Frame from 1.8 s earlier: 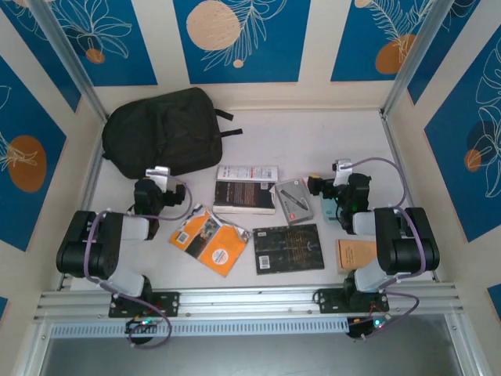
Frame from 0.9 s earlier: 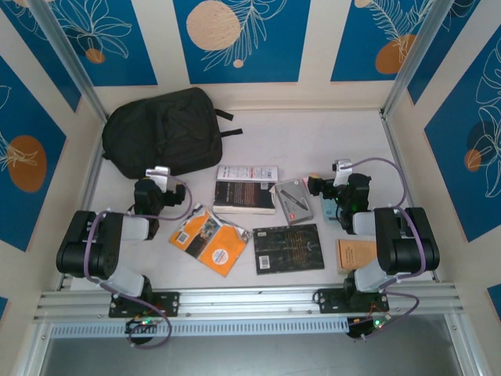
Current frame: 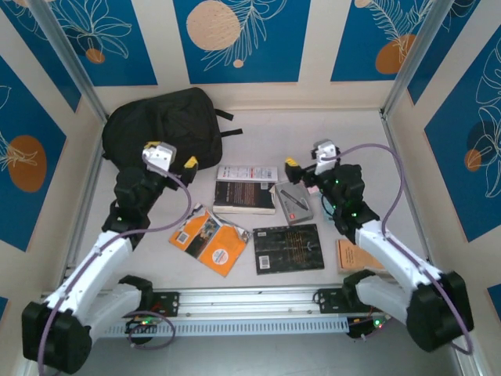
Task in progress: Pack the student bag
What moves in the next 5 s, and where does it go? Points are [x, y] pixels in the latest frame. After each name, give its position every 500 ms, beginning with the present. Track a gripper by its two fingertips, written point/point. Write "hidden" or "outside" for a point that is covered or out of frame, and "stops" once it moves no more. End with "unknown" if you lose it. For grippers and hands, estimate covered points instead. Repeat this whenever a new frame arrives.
black backpack: [163, 133] [163, 133] [163, 133] [166, 132] [195, 123] [241, 144] [255, 169] [258, 177] stops
robot's left gripper: [163, 144]/[193, 157] [144, 160]/[172, 148] [134, 175]/[148, 154] [147, 166]/[147, 166] [171, 138]/[171, 138] [219, 143]/[219, 143] [227, 197]/[227, 197] [232, 205]/[232, 204] [233, 205]/[233, 205] [209, 202]/[222, 195] [223, 200]/[238, 199]
robot's right gripper: [289, 159]/[317, 147] [304, 159]/[327, 162] [292, 194]/[313, 203] [292, 198]/[304, 208] [292, 190]/[304, 199] [294, 190]/[305, 200] [291, 199]/[301, 213] [278, 207]/[286, 224] [274, 209]/[276, 214] [281, 208]/[281, 209] [282, 208]/[282, 209]

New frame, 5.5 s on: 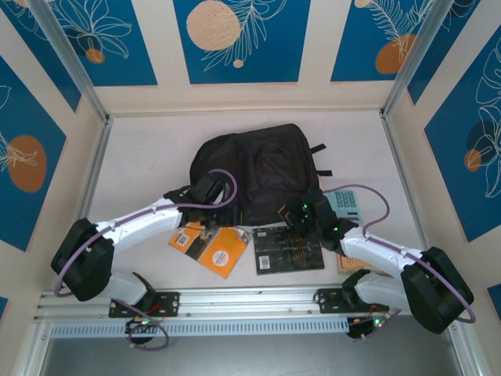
black backpack: [255, 177] [248, 178] [240, 178] [233, 179] [233, 179] [230, 175] stops
orange and grey book: [210, 243] [207, 245] [203, 248] [200, 251] stops
robot's left gripper: [227, 222]/[240, 221] [228, 224]/[241, 222] [228, 227]/[240, 224] [221, 218]/[233, 215] [206, 216]/[218, 211] [203, 220]/[214, 215] [203, 204]/[214, 196] [204, 211]/[214, 203] [192, 205]/[203, 199] [205, 203]/[215, 198] [212, 210]/[219, 206]
robot's right gripper: [281, 214]/[281, 214] [272, 212]/[284, 226] [253, 211]/[260, 221] [257, 206]/[265, 218] [236, 212]/[245, 222] [234, 214]/[236, 216] stops

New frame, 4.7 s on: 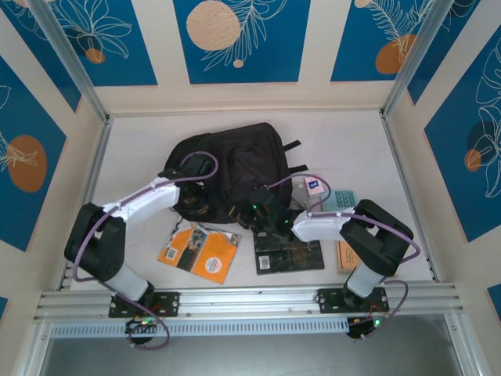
black backpack: [229, 174] [229, 174] [229, 174] [231, 174] [240, 171] [246, 167] [244, 170] stops
robot's left gripper: [209, 209]/[219, 204] [213, 212]/[220, 208] [216, 213]/[216, 213] [206, 200]/[206, 200] [196, 197]/[196, 197] [192, 193]/[193, 192] [208, 207]/[215, 202] [208, 216]/[215, 211] [211, 214]/[211, 214] [203, 206]/[203, 206] [185, 199]/[185, 199]
robot's right gripper: [232, 216]/[232, 216] [232, 216]/[232, 216] [233, 217]/[233, 217] [235, 214]/[235, 214] [244, 210]/[245, 210] [252, 206]/[252, 206] [249, 212]/[249, 212] [246, 213]/[247, 213] [245, 214]/[246, 214] [243, 212]/[243, 212] [248, 213]/[248, 213]

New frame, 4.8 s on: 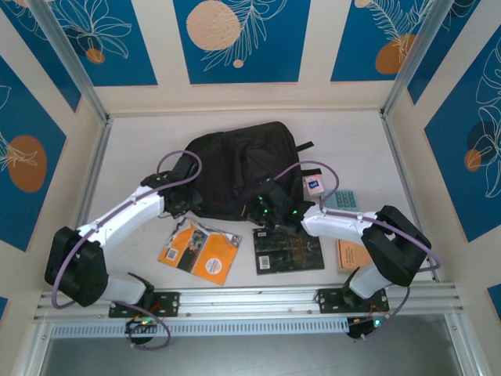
black backpack: [241, 172] [242, 165] [243, 158] [244, 159] [244, 160] [242, 160] stops
robot's left gripper: [191, 202]/[191, 202] [184, 196]/[184, 196] [194, 189]/[194, 189] [209, 189]/[209, 189] [210, 189]/[210, 189] [206, 196]/[206, 196] [201, 202]/[206, 200] [194, 203]/[204, 198] [192, 207]/[207, 195] [198, 203]/[204, 196] [199, 197]/[199, 197]
robot's right gripper: [246, 214]/[247, 214] [250, 209]/[250, 209] [259, 186]/[261, 187] [258, 187]/[276, 201] [239, 187]/[250, 201] [242, 194]/[243, 194] stops

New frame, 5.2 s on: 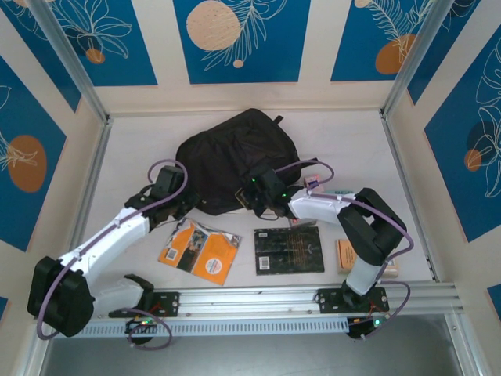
robot's left gripper: [196, 197]/[196, 197] [187, 193]/[187, 193] [182, 184]/[182, 184] [188, 177]/[188, 177] [182, 190]/[182, 190] [181, 186]/[181, 186] [206, 189]/[206, 189] [219, 195]/[219, 195] [217, 194]/[217, 194] [213, 189]/[213, 189] [204, 185]/[204, 185]
robot's right gripper: [240, 198]/[240, 198] [239, 196]/[239, 197] [240, 189]/[240, 189] [235, 194]/[236, 194] [246, 192]/[247, 192] [256, 177]/[257, 177] [263, 166]/[283, 172] [255, 189]/[270, 203] [252, 197]/[253, 198] stops

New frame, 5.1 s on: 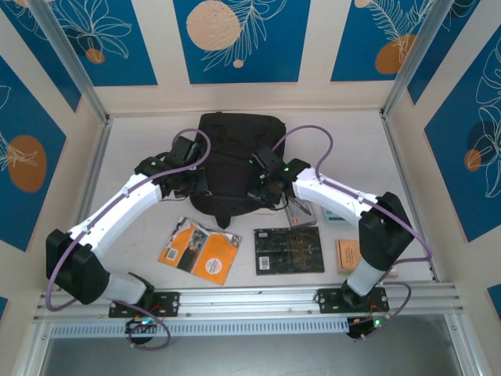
black backpack: [239, 163] [233, 162] [215, 163] [215, 170] [220, 171] [216, 172] [218, 172] [220, 171] [222, 166] [221, 169] [221, 172]
robot's left gripper: [203, 185]/[203, 185] [200, 187]/[200, 187] [202, 191]/[202, 191] [223, 201]/[223, 201] [233, 204]/[233, 204] [232, 205]/[232, 205] [217, 204]/[217, 204] [208, 205]/[208, 205] [208, 200]/[208, 200] [216, 196]/[216, 196] [231, 198]/[231, 198]
robot's right gripper: [254, 196]/[255, 196] [258, 187]/[259, 187] [247, 175]/[251, 176] [257, 175]/[274, 183] [253, 198]/[264, 209] [248, 209]/[249, 209] [254, 208]/[254, 208] [258, 206]/[258, 206] [265, 193]/[265, 193] [252, 184]/[272, 196] [242, 198]/[257, 214]

